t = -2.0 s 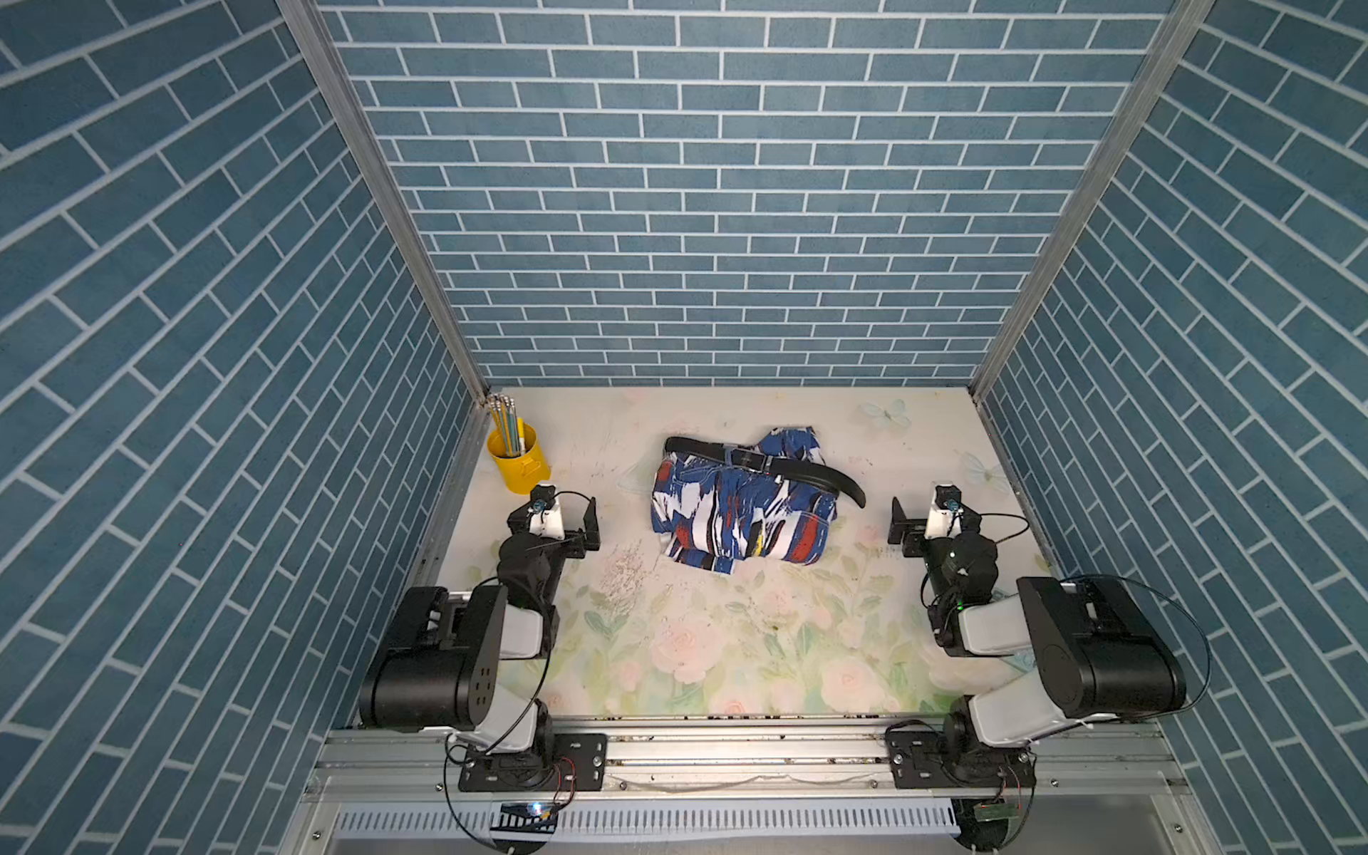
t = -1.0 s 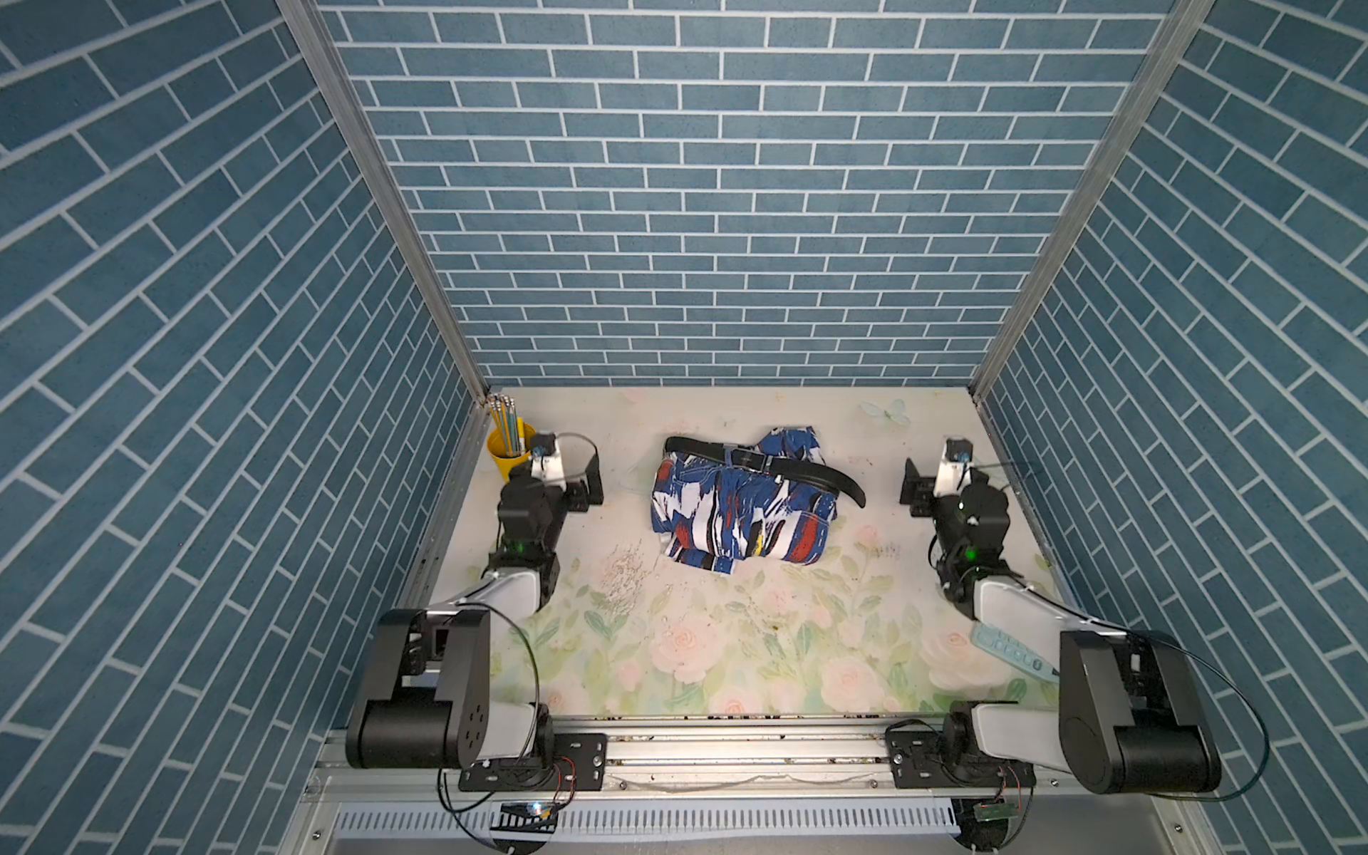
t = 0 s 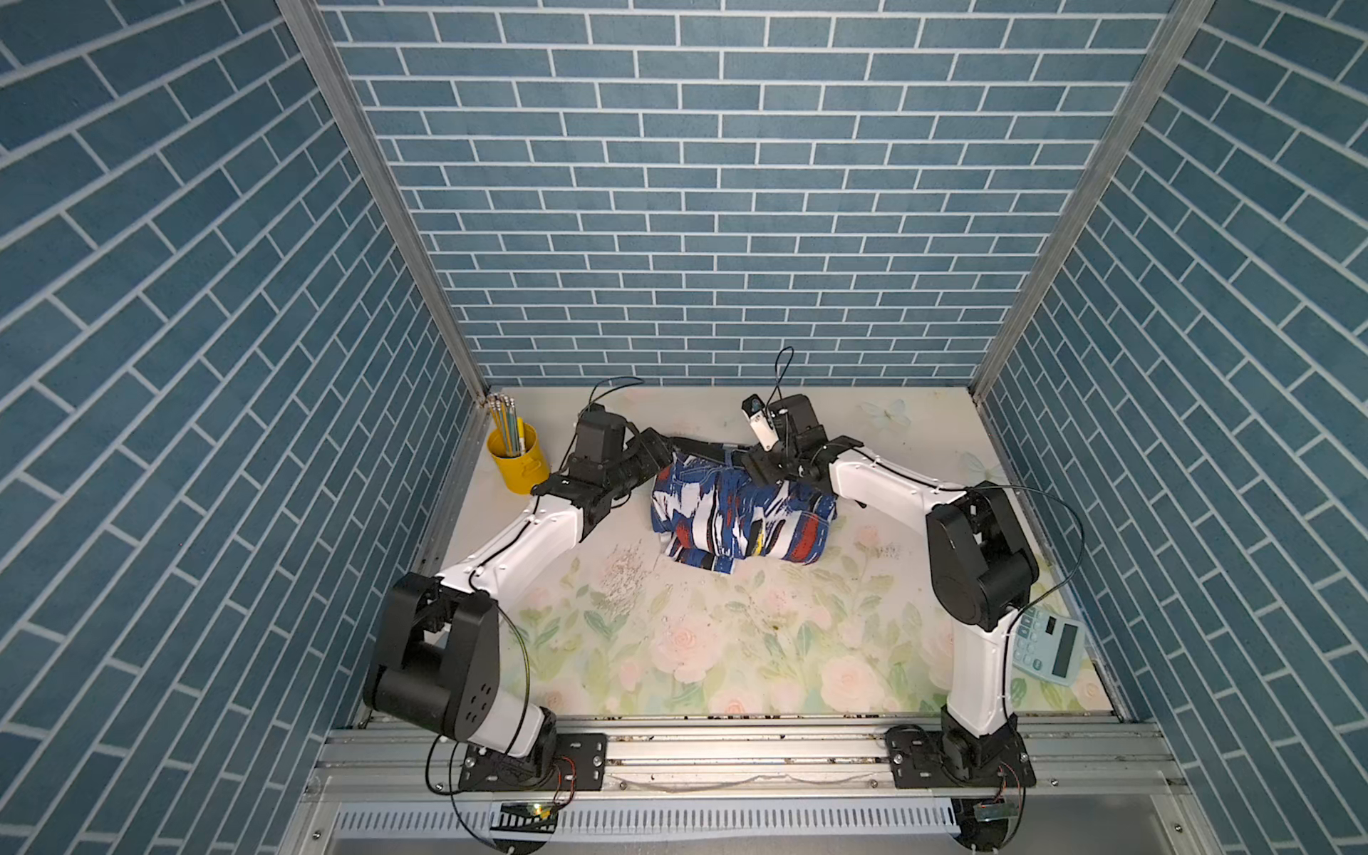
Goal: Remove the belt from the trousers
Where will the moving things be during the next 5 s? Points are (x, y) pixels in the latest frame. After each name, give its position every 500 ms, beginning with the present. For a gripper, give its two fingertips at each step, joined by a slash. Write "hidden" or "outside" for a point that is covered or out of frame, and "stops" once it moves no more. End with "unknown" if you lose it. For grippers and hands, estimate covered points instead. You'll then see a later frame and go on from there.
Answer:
black belt: (765, 464) (765, 464) (767, 471) (762, 476) (754, 479) (750, 485) stops
left gripper: (663, 462)/(673, 447) (663, 470)/(673, 455) (667, 467)/(679, 449) (672, 459)/(684, 438) (677, 453)/(687, 429) (693, 444)/(701, 425) (702, 441)/(703, 424) (694, 450)/(690, 433) (689, 464)/(688, 447) (690, 477)/(695, 461) (690, 483)/(699, 471)
right gripper: (740, 460)/(755, 455) (736, 464)/(750, 467) (742, 473)/(755, 480) (749, 474)/(760, 483) (752, 471)/(760, 482) (739, 479)/(748, 490) (738, 482)/(746, 493) (739, 492)/(749, 501) (740, 495)/(750, 502) (740, 494)/(750, 499) (724, 511)/(737, 507)

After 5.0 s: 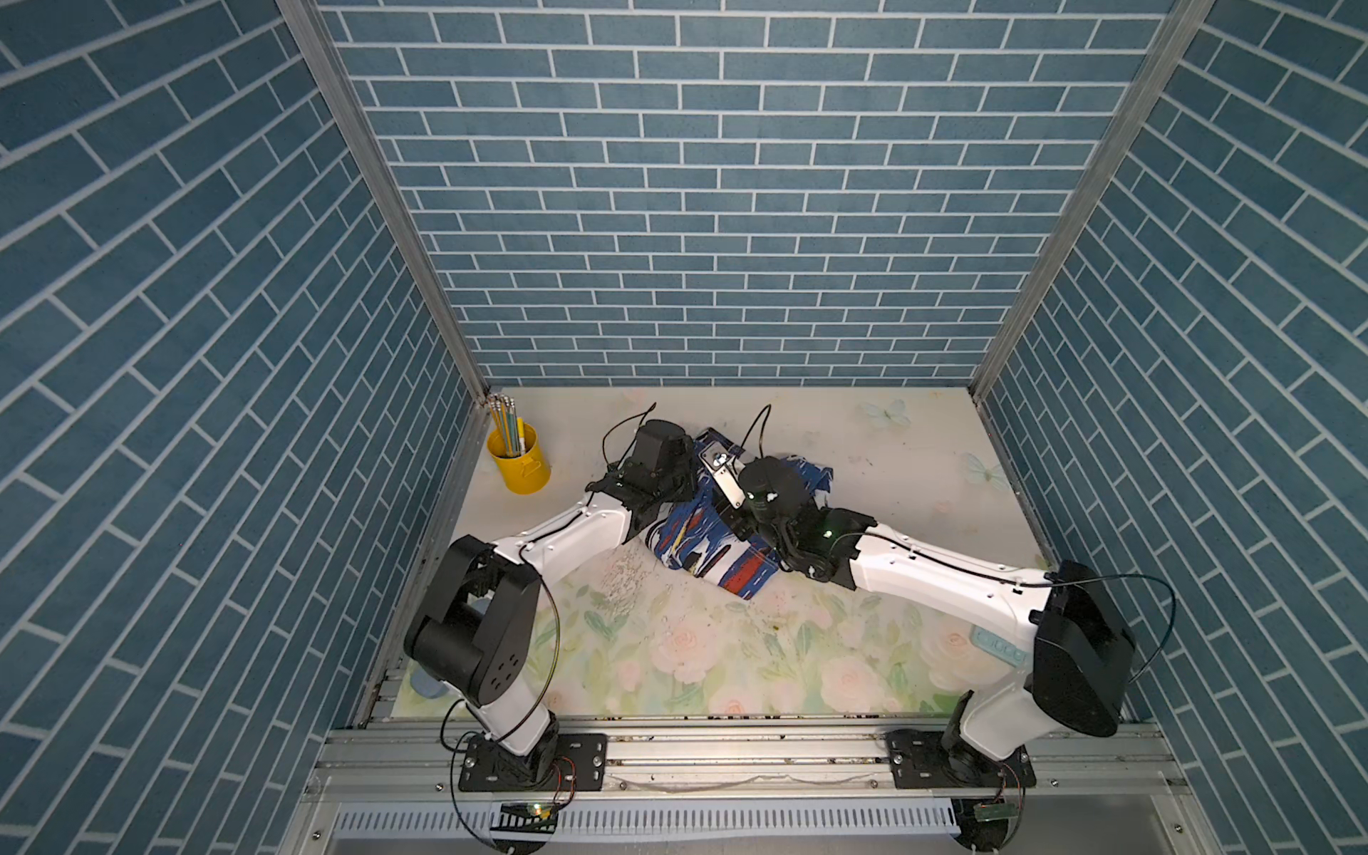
left gripper: (690, 483)/(699, 470) (689, 488)/(697, 475) (687, 493)/(696, 480) (686, 498)/(695, 485) (686, 500)/(695, 487) (686, 500)/(695, 487) (685, 503)/(693, 491) (683, 507)/(691, 494) (682, 509)/(690, 497) (682, 511)/(690, 498) (684, 496)/(693, 481)
right gripper: (725, 511)/(737, 507) (717, 512)/(730, 508) (714, 513)/(727, 508) (714, 513)/(727, 507) (746, 492)/(757, 498) (720, 515)/(733, 511) stops

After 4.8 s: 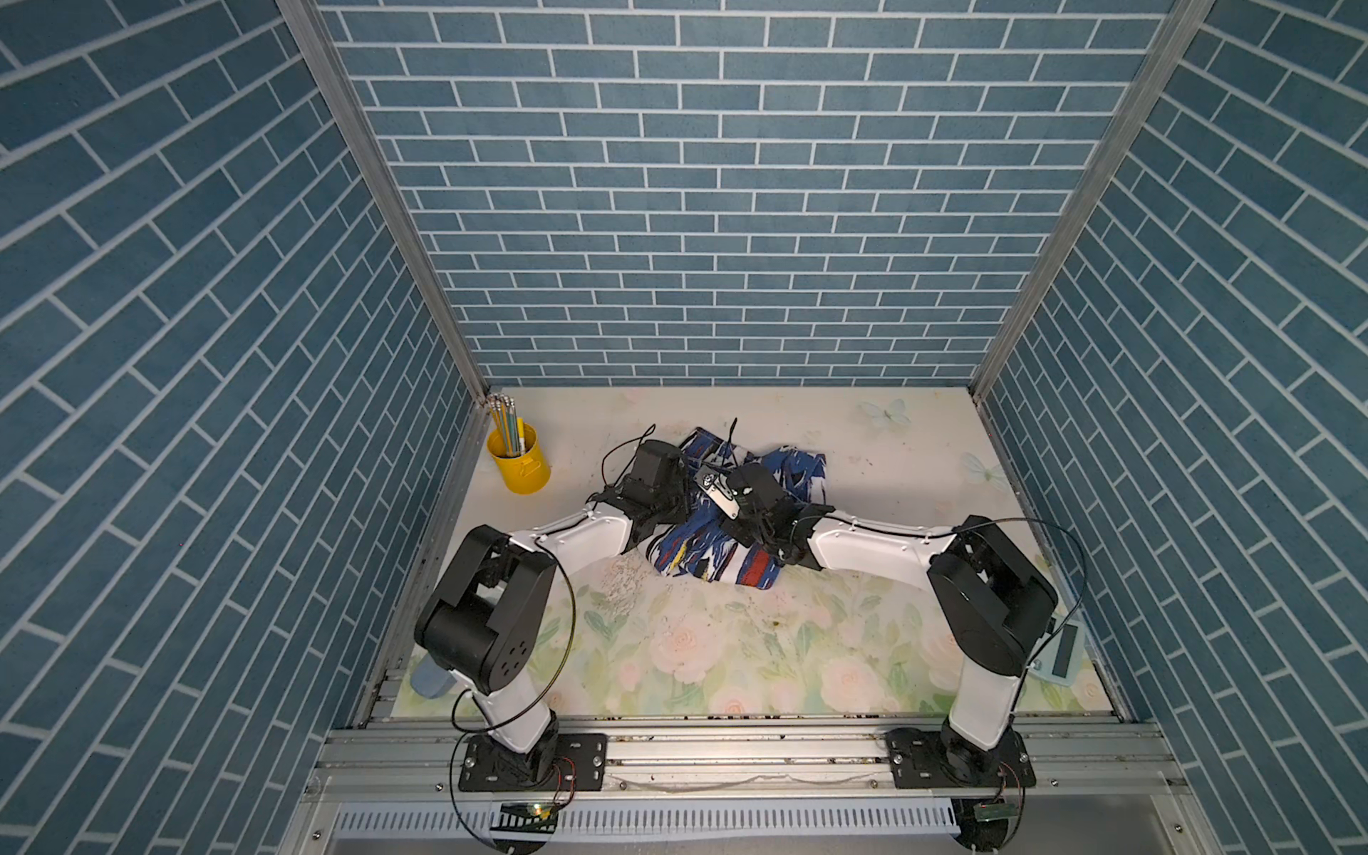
black belt: (744, 494) (758, 490) (771, 495) (778, 526) (778, 526) (774, 515) stops
left gripper: (682, 511)/(690, 498) (687, 473)/(698, 456) (690, 446)/(703, 427) (692, 464)/(705, 445) (707, 482)/(723, 464) (712, 473)/(727, 456) (717, 480)/(731, 463) stops
right gripper: (725, 526)/(737, 522) (733, 497)/(742, 501) (740, 483)/(747, 493) (742, 515)/(750, 525) (742, 512)/(750, 523) (742, 498)/(750, 509) (727, 499)/(739, 509) (731, 500)/(745, 511) (749, 503)/(764, 513) stops

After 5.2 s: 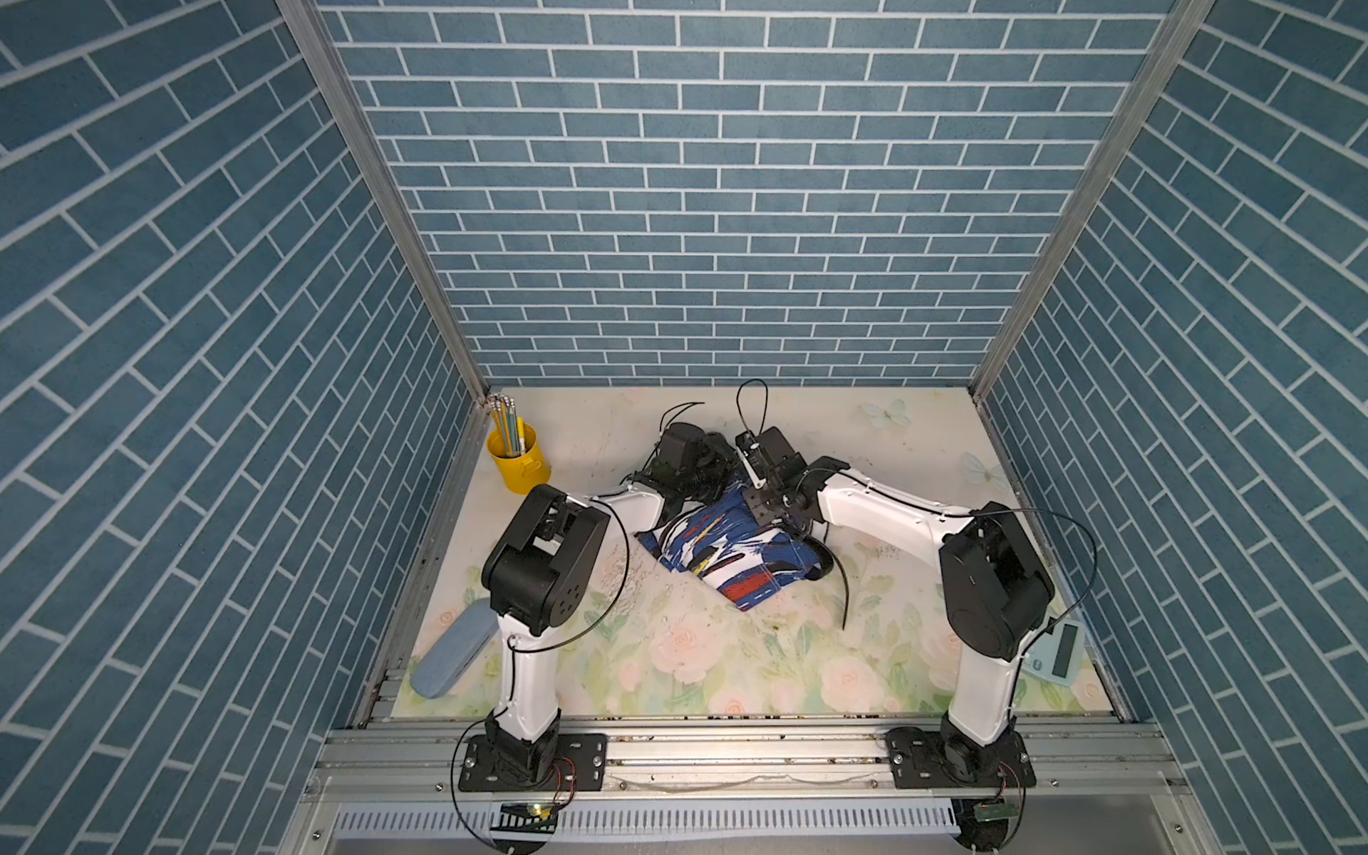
black belt: (774, 509) (769, 496) (761, 485) (731, 455) (681, 422) (656, 386) (685, 396) (711, 410) (742, 419) (782, 420) (821, 421)
blue patterned trousers: (731, 534) (735, 532) (729, 524) (725, 519) (721, 514) (723, 511) (726, 513) (732, 510) (736, 507) stops
left gripper: (720, 481)/(733, 464) (720, 477)/(731, 457) (699, 455)/(705, 440) (660, 438)/(665, 425) (616, 402)/(609, 392) (613, 336)/(605, 329) (672, 356)/(667, 344) (706, 440)/(712, 416) (733, 494)/(745, 466) (747, 506)/(759, 484) (762, 517)/(773, 501)
right gripper: (752, 511)/(767, 522) (765, 494)/(774, 507) (752, 479)/(761, 492) (750, 479)/(759, 492) (762, 480)/(770, 492) (809, 482)/(813, 495) (811, 473)/(816, 485) (807, 443)/(811, 455) (827, 402)/(831, 413) (884, 345)/(889, 357) (942, 287)/(946, 300)

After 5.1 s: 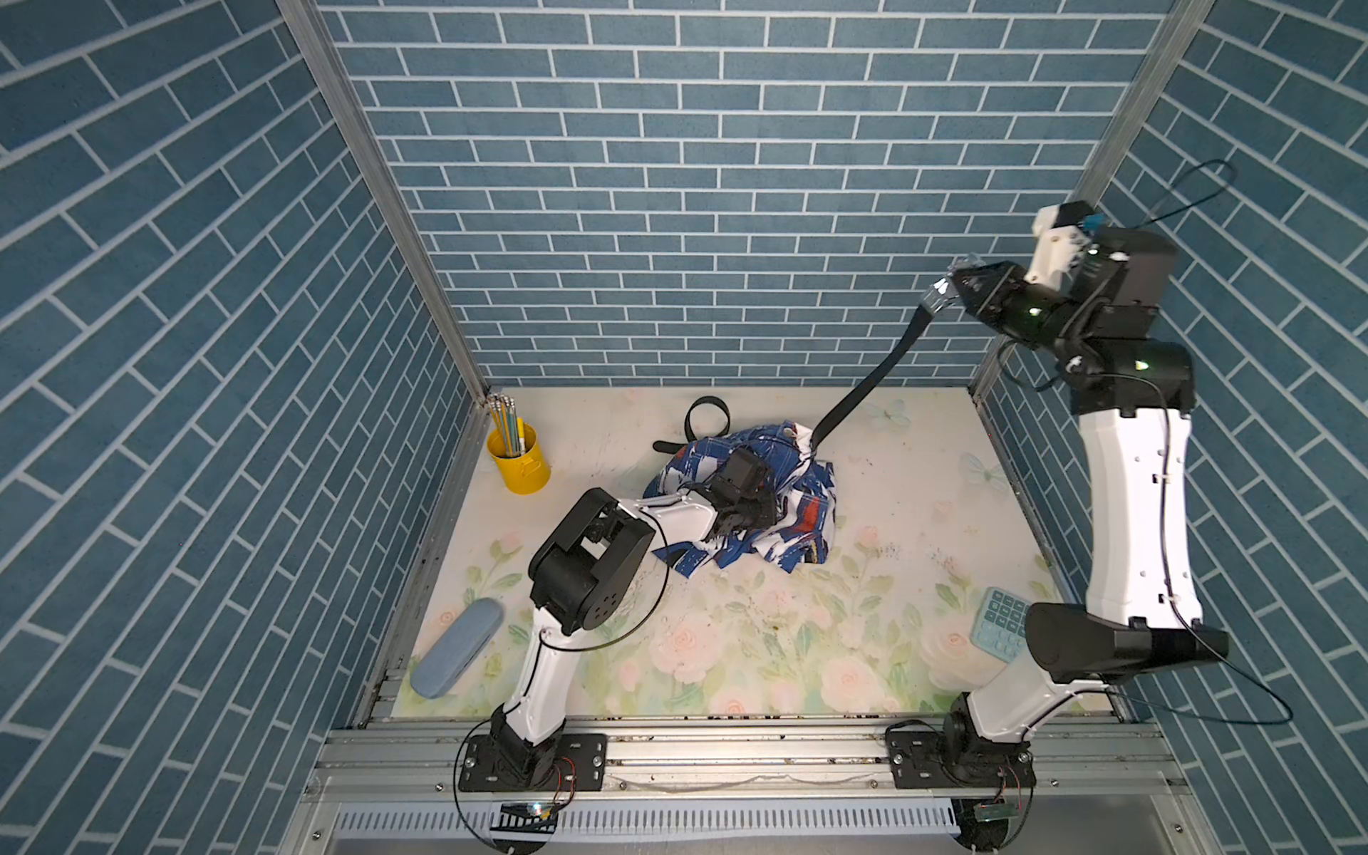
black belt: (829, 421) (880, 420) (903, 425) (886, 438) (872, 447) (858, 456) (853, 455) (851, 453) stops
blue patterned trousers: (742, 500) (732, 489) (722, 483) (713, 483) stops
left gripper: (765, 519)/(776, 504) (741, 506)/(752, 491) (720, 498)/(732, 483) (715, 497)/(728, 481) (750, 494)/(764, 473) (786, 490)/(801, 465) (799, 487)/(814, 464) (806, 484)/(821, 464) (812, 482)/(827, 465) (808, 489)/(823, 472) (806, 477)/(823, 457)
right gripper: (953, 276)/(958, 289) (1082, 306)/(1087, 319) (1136, 342)/(1142, 354) (1081, 377)/(1087, 388) (1032, 382)/(1037, 393) (984, 386)/(987, 399) (966, 391)/(969, 404) (955, 396)/(959, 409) (946, 399)/(950, 412) (943, 398)/(947, 410) (917, 398)/(921, 413)

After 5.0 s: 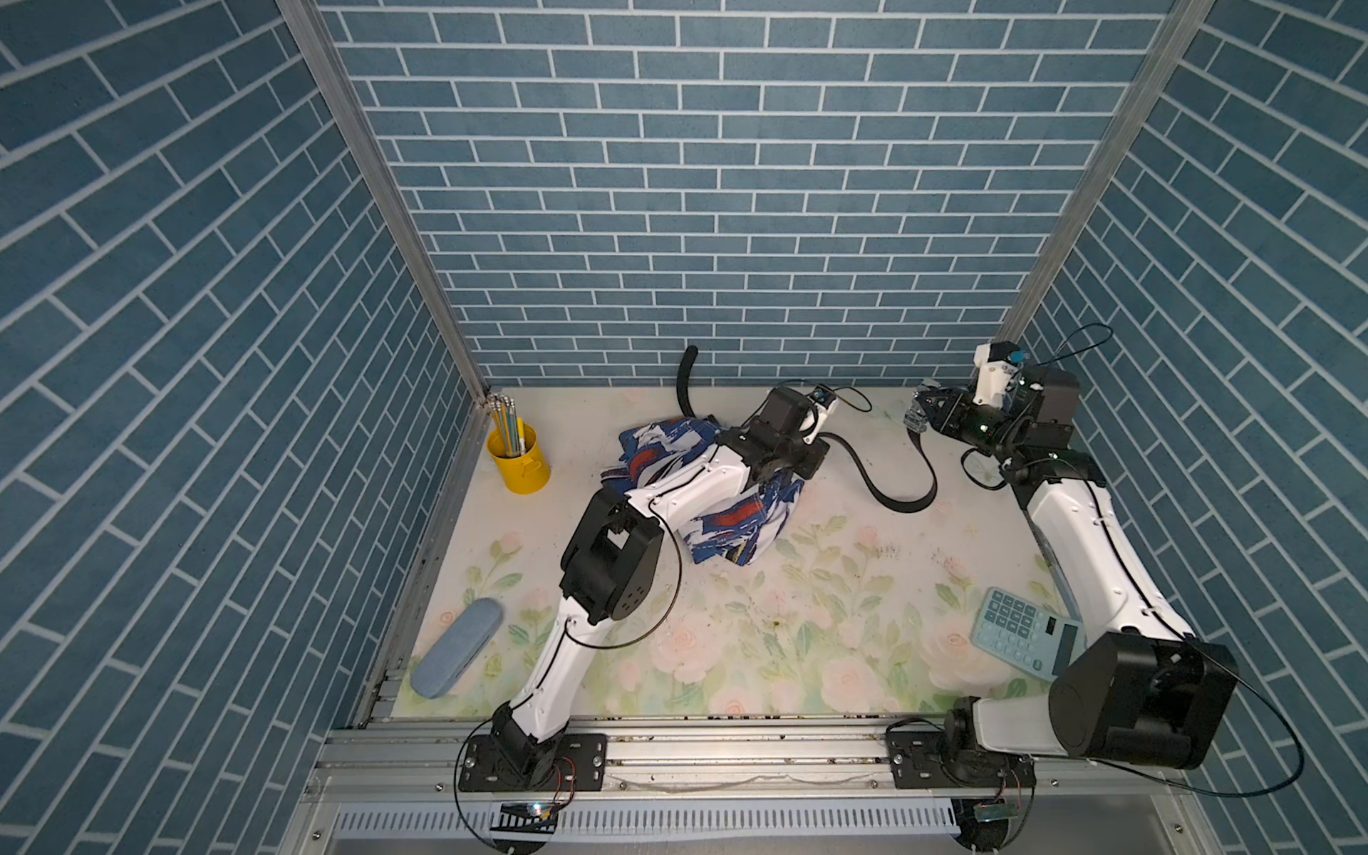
black belt: (844, 447) (847, 458) (847, 464) (847, 464) (847, 464) (846, 465) (844, 467) (843, 469) (868, 432) (953, 425) (949, 430)
blue patterned trousers: (708, 485) (709, 486) (710, 487) (710, 487) (710, 486) (710, 485) (710, 485) (710, 485) (714, 481) (714, 477) (690, 457)
left gripper: (806, 477)/(823, 457) (797, 462)/(817, 439) (781, 466)/(801, 446) (763, 488)/(781, 472) (746, 514)/(762, 499) (735, 530)/(750, 515) (735, 531)/(750, 516) (735, 532)/(750, 517) (742, 528)/(757, 513) (737, 522)/(750, 507) (716, 460)/(731, 445)
right gripper: (917, 398)/(921, 413) (911, 412)/(924, 445) (844, 442)/(865, 477) (799, 457)/(818, 485) (799, 453)/(811, 477) (799, 453)/(806, 474) (798, 460)/(807, 477) (798, 466)/(808, 480) (861, 421)/(872, 432) (1028, 427)/(1034, 438) (1032, 432)/(1039, 442)

